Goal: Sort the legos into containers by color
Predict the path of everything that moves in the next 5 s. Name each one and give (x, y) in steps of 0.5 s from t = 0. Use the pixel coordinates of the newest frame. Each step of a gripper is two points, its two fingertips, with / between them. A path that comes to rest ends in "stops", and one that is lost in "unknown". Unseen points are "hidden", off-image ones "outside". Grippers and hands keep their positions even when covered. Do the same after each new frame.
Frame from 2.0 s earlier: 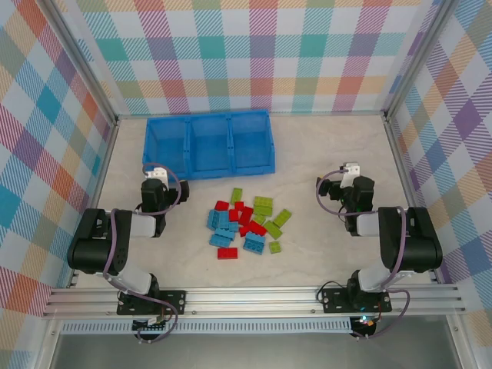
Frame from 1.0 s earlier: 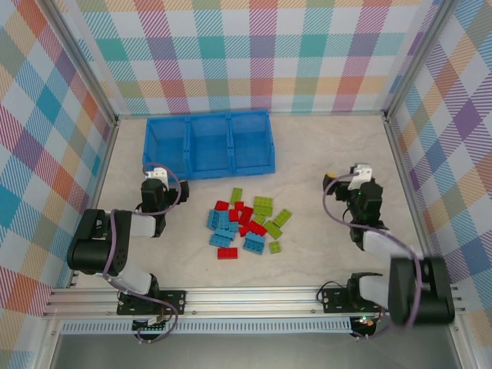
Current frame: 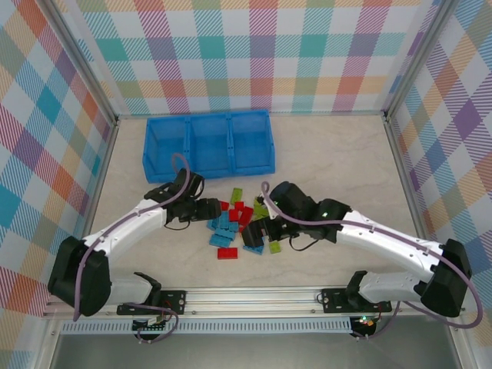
blue lego brick: (213, 220) (213, 220) hidden hidden (166, 163) hidden (165, 165) stops
green lego brick: (263, 202) (263, 202) (263, 202) (263, 202) (263, 202) (263, 202) (263, 202) hidden hidden hidden (254, 157)
robot's left gripper: (198, 214)/(217, 214) (209, 223)/(218, 223) (204, 202)/(209, 202) (167, 146)/(173, 144) (159, 145)/(171, 142) (196, 163)/(213, 171) (210, 213)/(220, 244) (209, 213)/(218, 245) (203, 206)/(216, 237) (202, 204)/(215, 234) (202, 202)/(217, 230)
robot's right gripper: (245, 233)/(268, 225) (238, 239)/(262, 230) (239, 233)/(263, 225) (246, 231)/(269, 224) (252, 234)/(278, 227) (265, 206)/(293, 203) (254, 194)/(280, 193) (259, 197)/(273, 198) (249, 157)/(265, 155) (248, 144)/(263, 140) (246, 132)/(269, 125)

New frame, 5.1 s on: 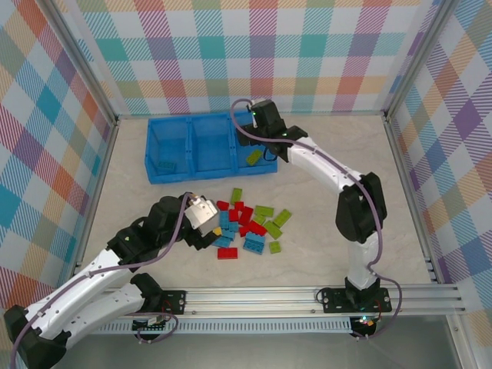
small red lego brick: (221, 206) hidden (221, 206) (222, 206) (222, 207) hidden hidden (222, 156) stops
robot's left gripper: (202, 201)/(218, 229) (208, 190)/(235, 196) (210, 210)/(228, 203) (216, 210)/(229, 200) (218, 210)/(223, 205) (174, 160)/(179, 155) (207, 138)/(213, 135) (214, 146)/(226, 142) (231, 177)/(246, 179) (233, 190)/(247, 193) (236, 192)/(242, 193)
robot's right gripper: (246, 128)/(270, 122) (270, 171)/(295, 163) (278, 208)/(302, 204) (278, 208)/(302, 205) (273, 209)/(296, 207) (273, 206)/(295, 205) (273, 207)/(295, 206) (275, 208)/(298, 207) stops

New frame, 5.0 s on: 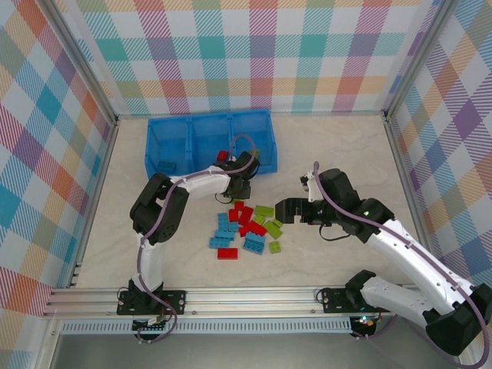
green lego brick: (238, 196) hidden hidden hidden (245, 148) stops
blue lego brick: (223, 221) (223, 221) (223, 221) (223, 221) (223, 221) (223, 221) hidden hidden hidden hidden (170, 143)
robot's left gripper: (236, 192)/(242, 193) (255, 147)/(262, 149) (250, 132)/(263, 133) (222, 150)/(236, 149) (211, 218)/(224, 218) (218, 224)/(232, 223) (216, 221)/(224, 221) (170, 152)/(178, 150) (160, 146)/(171, 141) (174, 138)/(188, 134) (179, 187)/(205, 204)
robot's right gripper: (278, 208)/(301, 208) (278, 208)/(301, 208) (280, 208)/(303, 208) (278, 208)/(301, 208) (262, 210)/(284, 211) (263, 209)/(285, 209) (263, 209)/(285, 210) (264, 208)/(287, 209) (270, 211)/(293, 210) (255, 206)/(280, 205) (230, 192)/(254, 192)

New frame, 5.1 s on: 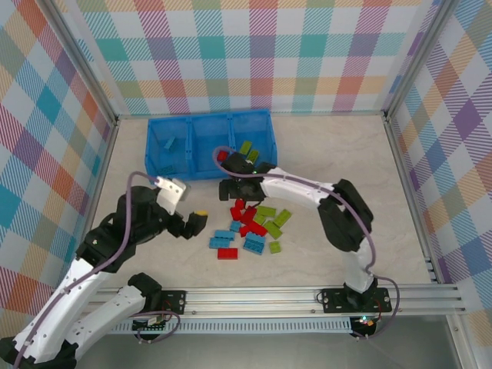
small red lego brick: (240, 204) hidden hidden hidden hidden hidden (211, 164) stops
robot's left gripper: (182, 196)/(205, 216) (183, 201)/(205, 225) (182, 200)/(204, 223) (167, 195)/(194, 215) (166, 195)/(193, 215) (167, 195)/(194, 214) (184, 205)/(210, 207) (202, 246)/(229, 243) (207, 244)/(232, 247) (209, 238)/(226, 240) (165, 172)/(182, 165)
robot's right gripper: (228, 190)/(252, 190) (235, 199)/(249, 199) (240, 195)/(248, 195) (206, 147)/(214, 144) (208, 158)/(217, 153) (212, 153)/(230, 143) (259, 208)/(279, 194) (259, 223)/(279, 212) (258, 224)/(278, 214) (259, 226)/(280, 216) (262, 224)/(283, 214)

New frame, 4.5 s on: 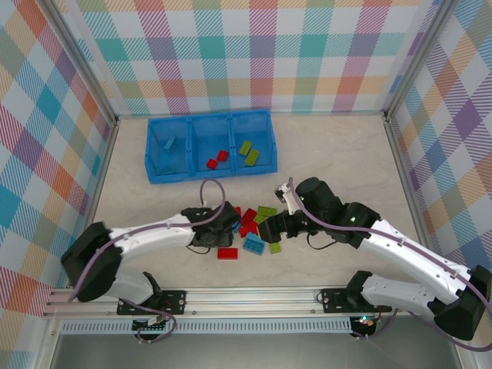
green lego brick: hidden hidden hidden (282, 218) (282, 218) (284, 219) (290, 221) (272, 192) (255, 162) (248, 150) (248, 149)
robot's left gripper: (209, 238)/(226, 240) (164, 171)/(181, 164) (163, 141)/(177, 132) (167, 144)/(185, 131) (215, 188)/(234, 212) (216, 206)/(231, 233) (216, 207)/(230, 234) (197, 197)/(217, 222) (195, 195)/(215, 220) (194, 195)/(216, 217) (206, 200)/(232, 203)
robot's right gripper: (260, 226)/(280, 216) (262, 224)/(283, 214) (270, 222)/(291, 214) (282, 210)/(308, 207) (276, 210)/(301, 215) (281, 212)/(295, 218) (289, 213)/(296, 217) (262, 155)/(269, 156) (247, 141)/(258, 142) (254, 142)/(270, 142) (277, 205)/(296, 194)

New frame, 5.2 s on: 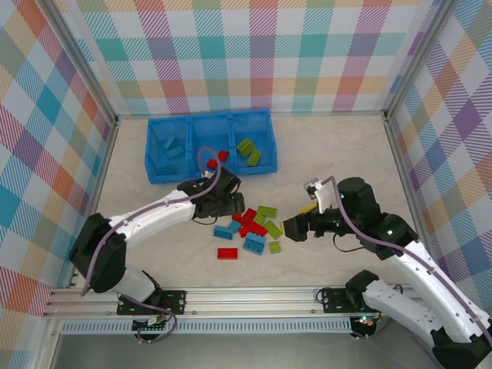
small red lego brick: (236, 214) hidden hidden hidden (218, 151) (212, 150) (205, 150) stops
green lego brick: (267, 211) (276, 211) (278, 211) (278, 211) (278, 211) (278, 211) (278, 211) (278, 211) hidden hidden hidden
robot's left gripper: (215, 208)/(239, 208) (230, 216)/(244, 215) (230, 212)/(237, 211) (210, 143)/(218, 141) (213, 144)/(226, 142) (210, 139)/(225, 141) (213, 200)/(222, 228) (219, 215)/(222, 248) (220, 217)/(222, 251) (212, 203)/(220, 236) (212, 202)/(221, 234)
robot's right gripper: (282, 220)/(301, 209) (279, 226)/(300, 219) (280, 224)/(302, 218) (282, 214)/(304, 210) (286, 214)/(309, 210) (286, 201)/(312, 201) (277, 201)/(303, 203) (269, 205)/(288, 205) (269, 196)/(285, 196) (248, 134)/(263, 133) (250, 138)/(271, 135)

